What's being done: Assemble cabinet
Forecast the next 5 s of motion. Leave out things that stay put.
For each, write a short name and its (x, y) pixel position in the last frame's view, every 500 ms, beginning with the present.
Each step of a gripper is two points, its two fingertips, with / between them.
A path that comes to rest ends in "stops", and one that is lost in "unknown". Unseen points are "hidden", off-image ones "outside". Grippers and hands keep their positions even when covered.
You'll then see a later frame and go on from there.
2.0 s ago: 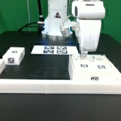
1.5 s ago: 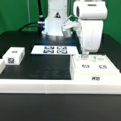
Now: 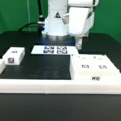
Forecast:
white cabinet body with doors: (94, 69) (94, 69) (94, 69) (94, 69) (94, 69) (94, 69) (94, 69) (94, 69) (94, 68) (95, 66) (95, 64)
gripper: (80, 48)/(83, 42) (74, 48)/(93, 45) (77, 50)/(101, 50) (80, 54)/(102, 55) (74, 61)/(96, 61) (74, 63)/(96, 63) (76, 66)/(98, 66) (83, 66)/(91, 66) (87, 66)/(87, 66) (88, 59)/(88, 59) (89, 56)/(89, 56)

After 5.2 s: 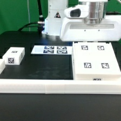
white cabinet body with doors: (95, 63) (95, 61) (95, 59) (95, 59) (95, 58) (96, 58) (96, 59) (95, 60) (94, 61) stops
gripper: (89, 55)/(89, 55) (90, 45)/(90, 45) (91, 42)/(91, 42) (92, 36)/(92, 36) (92, 33)/(92, 33) (93, 34)/(93, 34) (94, 33)/(94, 33) (91, 33)/(98, 33) (83, 33)/(107, 33) (74, 33)/(96, 33) (52, 34)/(74, 33)

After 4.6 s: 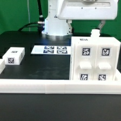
white rectangular cabinet top: (14, 56) (14, 56) (14, 56) (14, 56) (14, 56) (14, 56) (15, 56) (15, 56) (30, 41) (44, 27) (54, 24)
gripper: (74, 33)/(96, 33) (45, 34)/(67, 34) (18, 36)/(40, 35) (0, 42)/(22, 41) (1, 48)/(23, 48) (3, 54)/(24, 53) (7, 55)/(22, 54) (7, 55)/(22, 54) (14, 42)/(29, 41) (39, 22)/(56, 22) (42, 22)/(59, 21)

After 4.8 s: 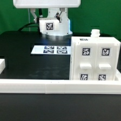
white cabinet body with doors: (94, 61) (94, 61) (94, 61) (94, 61) (94, 61) (97, 61) (95, 61) (95, 61) (96, 61) (96, 61) (97, 61)
white rectangular cabinet top: (49, 25) (63, 22) (76, 20) (87, 19) (94, 23) (101, 25) (99, 29) (98, 29) (97, 30) (97, 30) (99, 30)
gripper: (39, 23)/(56, 23) (56, 14)/(75, 14) (73, 15)/(93, 15) (75, 17)/(96, 17) (84, 22)/(105, 22) (89, 22)/(110, 23) (87, 26)/(108, 26) (87, 27)/(108, 27) (87, 27)/(108, 27) (87, 27)/(109, 28) (91, 27)/(107, 29)

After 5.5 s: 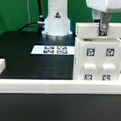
gripper: (97, 27)/(103, 30) (99, 26)/(105, 31) (103, 19)/(109, 22) (100, 21)/outside (95, 23)/outside (94, 25)/outside (97, 26)/(115, 23) (98, 30)/(111, 26) (99, 30)/(108, 27) (97, 30)/(109, 28) (93, 30)/(112, 29)

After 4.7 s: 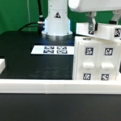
white rectangular cabinet top: (100, 31) (101, 31) (99, 31) (101, 31) (101, 32) (99, 33) (98, 33) stops
gripper: (95, 30)/(111, 28) (92, 30)/(112, 29) (90, 29)/(112, 30) (91, 28)/(108, 31) (96, 28)/(101, 31) (102, 28)/(100, 30) (107, 21)/(106, 20) (101, 21)/(113, 21) (95, 21)/(120, 19) (88, 23)/outside (86, 24)/(117, 21)

